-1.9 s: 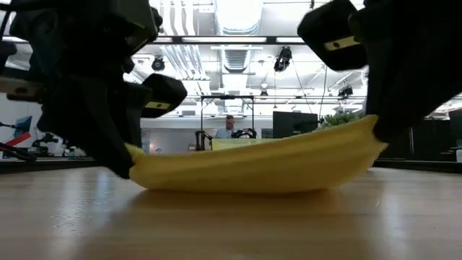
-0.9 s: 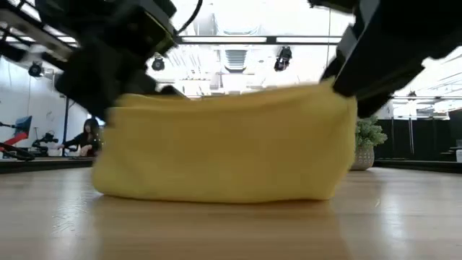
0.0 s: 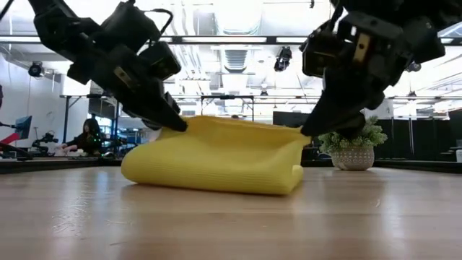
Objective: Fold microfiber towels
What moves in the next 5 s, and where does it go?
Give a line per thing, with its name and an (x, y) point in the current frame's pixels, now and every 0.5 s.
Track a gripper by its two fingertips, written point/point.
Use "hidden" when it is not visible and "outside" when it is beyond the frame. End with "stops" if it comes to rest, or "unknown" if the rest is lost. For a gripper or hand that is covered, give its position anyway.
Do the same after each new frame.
yellow microfiber towel: (217, 157) (216, 159) (215, 161) (213, 165) (213, 170) (213, 170) (223, 171) (261, 172) (256, 172) (233, 171) (237, 172)
robot's left gripper: (186, 129)/(186, 129) (186, 146)/(186, 146) (195, 139)/(195, 139) (199, 149)/(199, 149) (198, 154)/(202, 155) (187, 142)/(191, 143) (165, 171)/(166, 171) (190, 143)/(190, 143) (202, 155)/(202, 155) (192, 151)/(192, 151) (190, 171)/(190, 171)
robot's right gripper: (302, 135)/(302, 136) (292, 140)/(292, 140) (295, 149)/(295, 149) (296, 151)/(296, 152) (287, 141)/(287, 141) (273, 126)/(273, 126) (265, 123)/(265, 123) (291, 114)/(291, 114) (294, 128)/(294, 128) (312, 133)/(312, 133) (284, 116)/(278, 119)

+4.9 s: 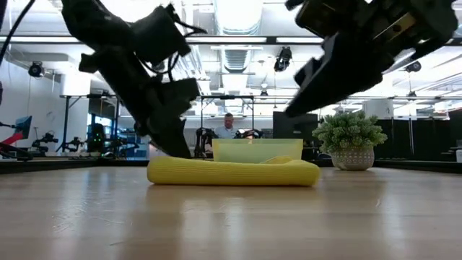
yellow microfiber towel: (233, 171) (254, 173) (258, 174) (256, 174) (256, 170) (247, 128) (254, 85) (259, 94) (262, 101) (259, 101) (248, 98)
robot's left gripper: (191, 164)/(191, 164) (197, 194)/(197, 194) (194, 201)/(194, 201) (196, 200)/(196, 200) (203, 181)/(203, 181) (213, 61)/(213, 61) (211, 24)/(210, 7) (251, 35)/outside (239, 78)/(237, 47) (204, 103)/(203, 94) (192, 63)/(192, 63)
robot's right gripper: (289, 112)/(285, 115) (295, 179)/(274, 160) (297, 202)/(287, 169) (290, 196)/(286, 172) (286, 172)/(286, 171) (267, 86)/(267, 86) (255, 36)/(255, 36) (260, 49)/(260, 49) (265, 52)/(265, 52) (266, 51)/(266, 51) (274, 55)/(274, 55)

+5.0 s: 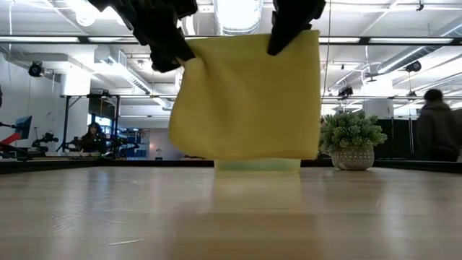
yellow microfiber towel: (248, 98) (250, 97) (258, 96) (253, 115) (251, 131) (253, 139) (255, 146) (254, 138) (256, 143) (258, 150) (258, 155)
robot's left gripper: (192, 62)/(192, 62) (200, 63)/(200, 63) (222, 70)/(222, 70) (225, 97)/(225, 97) (219, 114)/(219, 114) (218, 123)/(218, 123) (214, 133)/(214, 133) (214, 121)/(214, 121) (217, 130)/(217, 130) (217, 124)/(217, 122) (231, 115)/(233, 113)
robot's right gripper: (275, 55)/(275, 55) (273, 64)/(273, 65) (275, 74)/(275, 74) (267, 94)/(267, 94) (267, 118)/(267, 118) (270, 124)/(270, 124) (272, 139)/(272, 139) (270, 125)/(270, 125) (274, 138)/(274, 138) (279, 133)/(277, 135) (281, 125)/(281, 127)

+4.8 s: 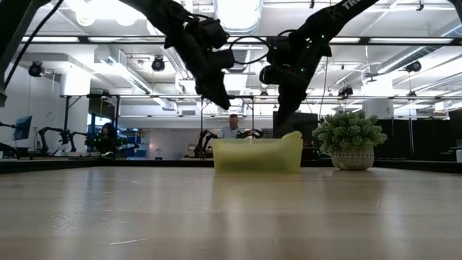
yellow microfiber towel: (258, 155) (261, 156) (266, 156) (269, 153) (263, 155) (248, 155) (247, 155) (246, 155) (268, 155) (267, 135) (270, 124)
translucent green plastic bin: (257, 155) (260, 155) (264, 155) (266, 155) (261, 155) (245, 155) (244, 155) (244, 155) (268, 155) stops
robot's left gripper: (227, 108)/(228, 105) (234, 130)/(234, 130) (230, 136)/(230, 136) (233, 138)/(233, 138) (229, 144)/(229, 144) (220, 146)/(220, 146) (216, 131)/(216, 131) (194, 134)/(194, 134) (190, 141)/(190, 141) (215, 114)/(216, 113) (258, 80)/(261, 74)
robot's right gripper: (277, 122)/(276, 125) (284, 140)/(284, 140) (287, 156)/(287, 156) (280, 132)/(280, 132) (292, 132)/(292, 132) (298, 145)/(298, 145) (266, 116)/(266, 118) (276, 140)/(268, 136) (285, 148)/(281, 142) (265, 100)/(265, 100) (274, 93)/(274, 93)

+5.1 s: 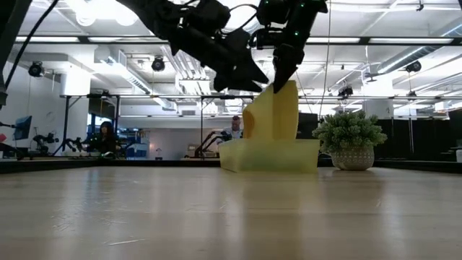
yellow microfiber towel: (271, 123) (277, 121) (280, 121) (271, 115) (257, 93) (245, 84) (228, 82) (222, 100) (225, 131) (236, 155) (230, 158)
robot's left gripper: (260, 89)/(266, 81) (253, 100)/(264, 95) (256, 110)/(268, 105) (237, 102)/(237, 102) (215, 70)/(215, 70) (208, 71)/(208, 71) (175, 47)/(175, 47) (170, 64)/(170, 64) (156, 101)/(156, 101) (112, 179)/(112, 179) (118, 150)/(118, 150)
robot's right gripper: (274, 92)/(274, 92) (277, 89)/(277, 89) (278, 89)/(278, 89) (280, 88)/(280, 88) (268, 65)/(268, 65) (265, 56)/(265, 57) (262, 27)/(262, 27) (267, 62)/(267, 62) (270, 89)/(270, 89) (337, 154)/(337, 154) (311, 142)/(311, 142)

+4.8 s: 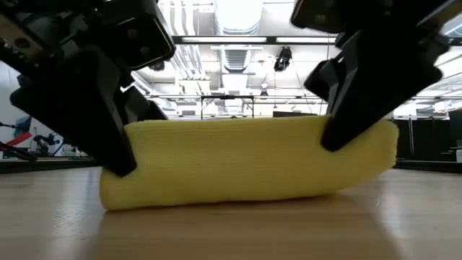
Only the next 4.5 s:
yellow microfiber towel: (242, 165) (216, 151) (201, 148) (191, 153) (184, 156) (181, 153) (176, 157) (165, 165) (165, 165) (157, 174)
robot's left gripper: (116, 172)/(116, 172) (120, 129)/(120, 129) (124, 137)/(124, 137) (125, 155)/(125, 155) (125, 131)/(125, 131) (118, 127)/(118, 127) (101, 162)/(101, 162) (84, 203)/(84, 203) stops
robot's right gripper: (331, 150)/(331, 150) (289, 131)/(289, 131) (255, 126)/(255, 126) (233, 141)/(233, 141) (246, 137)/(246, 137) (241, 130)/(241, 130) (231, 130)/(231, 130) (220, 95)/(225, 115) (239, 88)/(232, 96) (233, 165)/(226, 163)

